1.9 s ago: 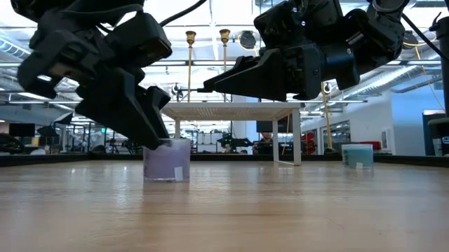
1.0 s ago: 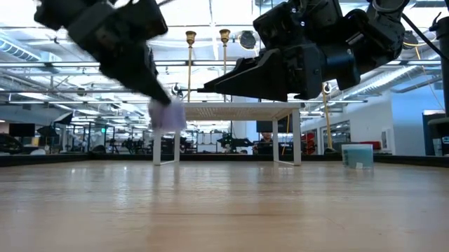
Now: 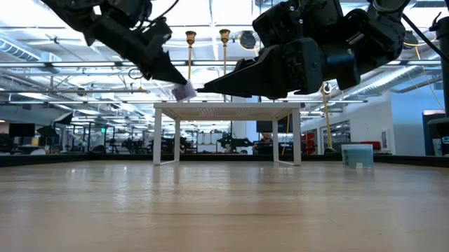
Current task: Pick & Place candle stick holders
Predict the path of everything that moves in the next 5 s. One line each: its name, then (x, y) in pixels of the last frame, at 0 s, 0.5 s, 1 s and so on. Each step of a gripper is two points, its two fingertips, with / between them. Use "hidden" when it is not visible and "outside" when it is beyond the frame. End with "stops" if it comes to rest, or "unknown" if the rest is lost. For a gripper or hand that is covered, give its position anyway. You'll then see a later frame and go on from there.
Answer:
teal candle in glass: (358, 156) (358, 156) (358, 156) (358, 156) (358, 156) (357, 156) (355, 156) (351, 155) (295, 78) (233, 31) (228, 77)
robot's left gripper: (186, 83)/(186, 82) (185, 87)/(186, 87) (186, 86)/(187, 85) (185, 57)/(187, 55) (161, 39)/(160, 36) (162, 48)/(161, 46) (162, 48)/(161, 46) (162, 48)/(161, 46) (162, 47)/(162, 45) (165, 42)/(164, 40) (164, 44)/(163, 42)
robot's right gripper: (216, 86)/(207, 89) (217, 89)/(208, 94) (217, 88)/(208, 94) (228, 68)/(219, 77) (324, 109)/(322, 109) (347, 139)/(349, 135) (346, 150)/(348, 147) (346, 148)/(346, 148) (298, 68)/(298, 68) (238, 17)/(238, 17) (222, 77)/(222, 77)

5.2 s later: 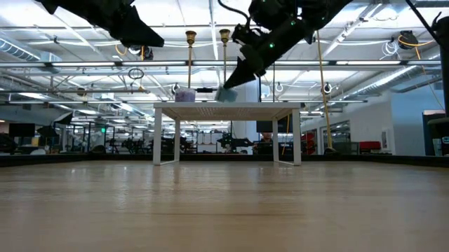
robot's left gripper: (163, 45)/(163, 43) (163, 46)/(162, 44) (160, 51)/(159, 49) (157, 56)/(157, 53) (157, 56)/(157, 53) (157, 55)/(157, 52) (157, 55)/(158, 52) (157, 55)/(157, 52) (157, 55)/(157, 52) (158, 55)/(158, 52) (160, 52)/(160, 48)
robot's right gripper: (226, 85)/(226, 85) (226, 86)/(228, 86) (226, 57)/(226, 59) (322, 38)/(310, 53) (435, 65)/(418, 82) outside outside outside outside outside outside

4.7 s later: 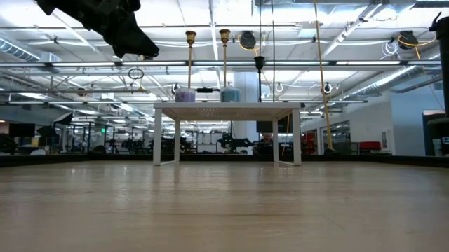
yellow candle in glass: hidden hidden hidden (282, 75) (272, 81) (273, 92) stops
robot's left gripper: (158, 55)/(158, 52) (161, 50)/(161, 46) (161, 50)/(161, 46) (160, 50)/(160, 47) (160, 51)/(160, 48) (160, 51)/(160, 48) (160, 51)/(160, 48) (129, 22)/(129, 18) (95, 29)/(93, 24) (104, 42)/(99, 38) (107, 76)/(103, 73)
robot's right gripper: outside outside (439, 114)/(439, 114) (270, 53)/(270, 53) (277, 78)/(277, 78) (274, 91)/(275, 91) (267, 84)/(268, 85) (283, 31)/(280, 35) (318, 38)/(314, 41) (344, 64)/(339, 68) (346, 74)/(341, 77)

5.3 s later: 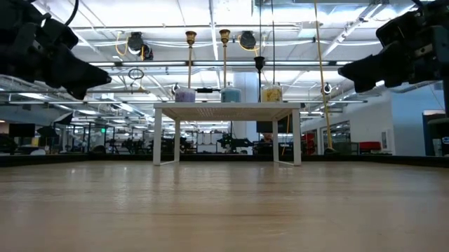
robot's left gripper: (110, 80)/(107, 76) (113, 85)/(109, 81) (118, 89)/(110, 83) stops

